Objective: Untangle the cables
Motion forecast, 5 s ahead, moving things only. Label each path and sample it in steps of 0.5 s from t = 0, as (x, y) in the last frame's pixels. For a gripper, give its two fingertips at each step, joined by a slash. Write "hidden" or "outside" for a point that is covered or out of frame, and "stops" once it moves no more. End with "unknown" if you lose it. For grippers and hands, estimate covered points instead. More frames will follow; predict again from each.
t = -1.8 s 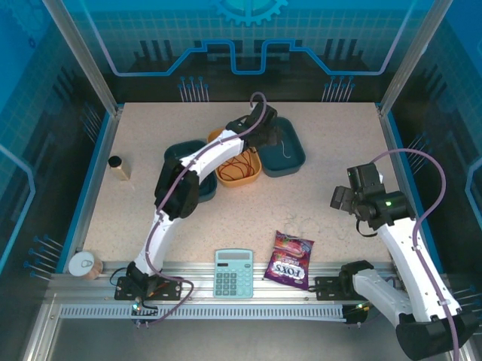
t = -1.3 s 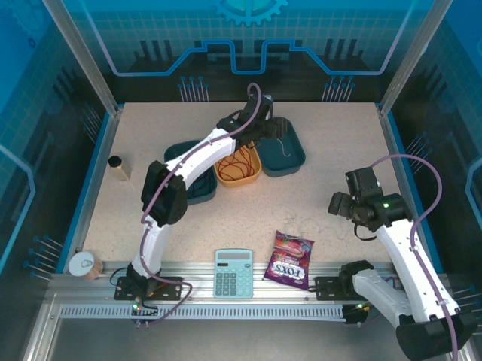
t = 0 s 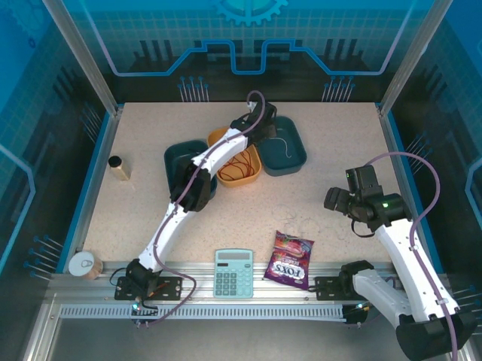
thin white cable: (309, 226) (309, 226) (309, 226) (309, 226) (309, 226) (309, 226) (309, 226) (309, 226) (309, 226) (310, 225) (314, 211)
robot's left gripper: (262, 130)/(270, 128) (271, 130)/(271, 130) (281, 138)/(281, 138) (270, 144)/(281, 143) (262, 127)/(286, 128) (228, 151)/(254, 153) (208, 171)/(234, 174) (199, 185)/(225, 187) (198, 185)/(224, 188) stops
robot's right gripper: (333, 200)/(358, 209) (332, 199)/(357, 208) (333, 199)/(358, 208) (333, 201)/(359, 210) (334, 211)/(358, 219) (328, 224)/(347, 235) (322, 223)/(340, 236) (322, 220)/(340, 233) (325, 225)/(347, 244) (325, 223)/(333, 230) (331, 209)/(332, 209)

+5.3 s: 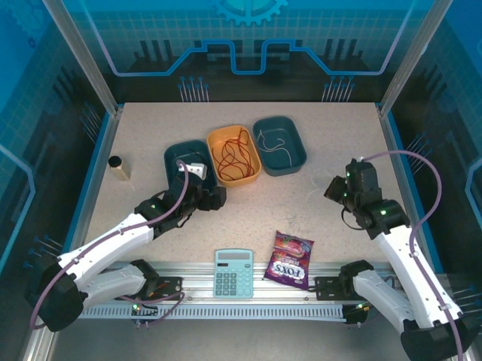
thin white cable: (317, 198) (316, 154) (316, 129) (299, 127) (283, 124) (279, 132) (276, 144) stops
robot's left gripper: (194, 187)/(221, 190) (194, 188)/(220, 190) (206, 188)/(230, 194) (211, 186)/(233, 193) (205, 187)/(228, 193) (197, 192)/(220, 197) (195, 192)/(219, 197) (195, 193)/(219, 198) (195, 193)/(219, 198) (196, 193)/(220, 198) (199, 192)/(223, 196)
robot's right gripper: (334, 184)/(335, 184) (336, 136)/(336, 136) (337, 106)/(337, 106) (322, 98)/(323, 98) (296, 96)/(297, 96) (288, 107)/(289, 107) (286, 129)/(286, 129) (281, 139)/(286, 139) (287, 132)/(298, 131) (304, 171)/(318, 173) (302, 191)/(317, 196)

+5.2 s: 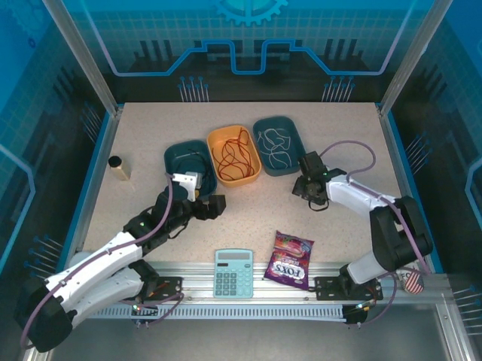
thin white cable: (301, 189) (301, 189) (303, 187) (305, 183) (307, 180) (308, 156) (301, 139) (288, 139) (283, 149) (282, 152) (280, 153)
robot's right gripper: (300, 190)/(314, 196) (295, 184)/(309, 190) (302, 183)/(310, 187) (311, 182)/(311, 182) (313, 172)/(313, 172) (318, 153)/(318, 153) (307, 129)/(308, 129) (291, 125)/(291, 125) (286, 132)/(286, 132) (283, 136)/(283, 135) (270, 135)/(271, 135)

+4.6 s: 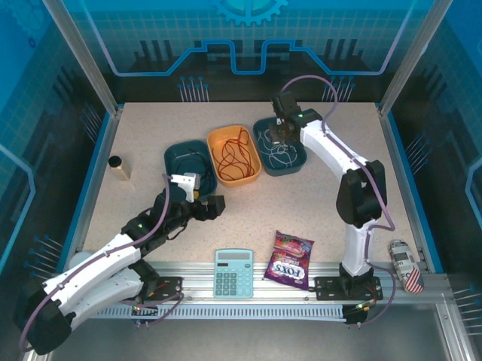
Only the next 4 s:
robot's left gripper: (198, 194)/(222, 197) (196, 194)/(220, 197) (195, 195)/(219, 198) (177, 193)/(204, 195) (141, 189)/(171, 185) (139, 190)/(166, 185) (155, 176)/(180, 176) (158, 164)/(182, 164) (159, 167)/(183, 168)
robot's right gripper: (280, 136)/(280, 136) (269, 136)/(269, 136) (266, 137)/(273, 137) (283, 153)/(309, 151) (316, 173)/(345, 173) (321, 183)/(350, 182) (324, 176)/(352, 176) (316, 178)/(342, 176) (315, 164)/(341, 162)

